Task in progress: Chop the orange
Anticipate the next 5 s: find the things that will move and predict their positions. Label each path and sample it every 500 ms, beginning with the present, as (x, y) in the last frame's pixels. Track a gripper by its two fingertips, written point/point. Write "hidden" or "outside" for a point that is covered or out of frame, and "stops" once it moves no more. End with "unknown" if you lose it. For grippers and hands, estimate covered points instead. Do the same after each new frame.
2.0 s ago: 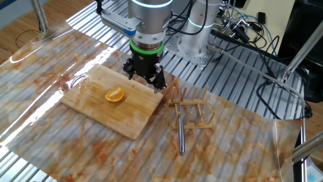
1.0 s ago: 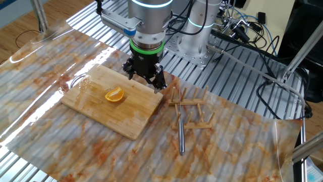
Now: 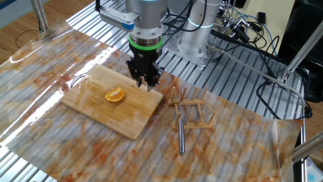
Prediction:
gripper: (150, 89)/(140, 85) (152, 89)/(152, 89) (164, 91)/(164, 91) (175, 94)/(175, 94) (184, 97)/(184, 97) (183, 102)/(183, 102) (189, 100)/(182, 97) (191, 104)/(176, 99) (192, 105)/(172, 99) (190, 105)/(171, 100) (188, 105)/(173, 100)

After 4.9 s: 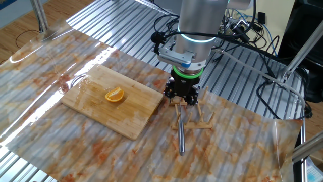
gripper: (189, 106)/(172, 101) (188, 105)/(173, 100) (188, 106)/(173, 100) (191, 106)/(171, 98) (191, 107)/(171, 99) (192, 111)/(172, 104) (192, 112)/(172, 105) (192, 109)/(173, 103) (193, 110)/(174, 104) (193, 112)/(174, 106) (193, 114)/(174, 108)

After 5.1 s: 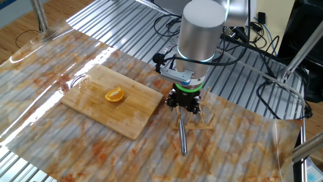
steel cleaver: (181, 119) (182, 119) (179, 116) (178, 117) (177, 118) (176, 119) (175, 117) (175, 115) (175, 113) (176, 110) (176, 109)
gripper: (192, 114)/(175, 109) (188, 112)/(180, 110) (184, 112)/(184, 111) (184, 109)/(184, 109) (184, 110)/(184, 109) (184, 110)/(183, 110) (183, 109)/(183, 109) (183, 106)/(182, 106) (182, 104)/(182, 104) stops

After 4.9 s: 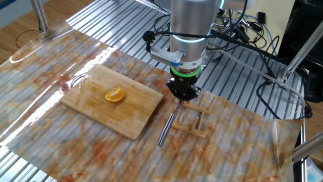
gripper: (184, 101)/(183, 101) (184, 103)/(184, 103) (184, 104)/(184, 104) (184, 105)/(184, 105) (184, 105)/(183, 105) (184, 105)/(184, 105) (186, 106)/(182, 104) (186, 109)/(182, 107) (186, 112)/(181, 110) (183, 115)/(178, 112) (183, 114)/(178, 112)

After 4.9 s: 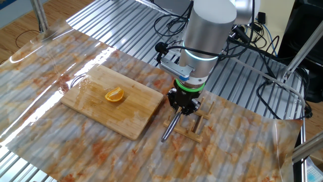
steel cleaver: (181, 109) (181, 108) (181, 107) (182, 103) (180, 98) (174, 92) (154, 94) (130, 97) (118, 97) (109, 97) (100, 97)
gripper: (183, 114)/(178, 112) (181, 113)/(181, 113) (182, 112)/(181, 112) (183, 108)/(183, 108) (181, 101)/(181, 101) (174, 97)/(174, 97) (151, 98)/(151, 98) (130, 100)/(130, 99) (117, 101)/(117, 100) (104, 99)/(104, 99) (98, 100)/(98, 100)

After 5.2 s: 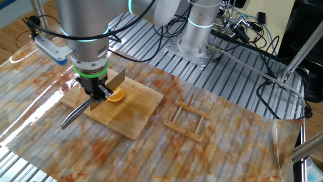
steel cleaver: (98, 97) (98, 97) (97, 97) (93, 95) (93, 95) (93, 95) (94, 95) (99, 91) (103, 88) (106, 86) (107, 88)
gripper: (97, 101)/(97, 101) (96, 101)/(96, 101) (95, 100)/(95, 100) (91, 99)/(91, 99) (91, 99)/(90, 99) (91, 99)/(90, 99) (92, 98)/(91, 98) (98, 90)/(98, 90) (103, 88)/(102, 88) (104, 89)/(103, 89) (105, 91)/(105, 91)

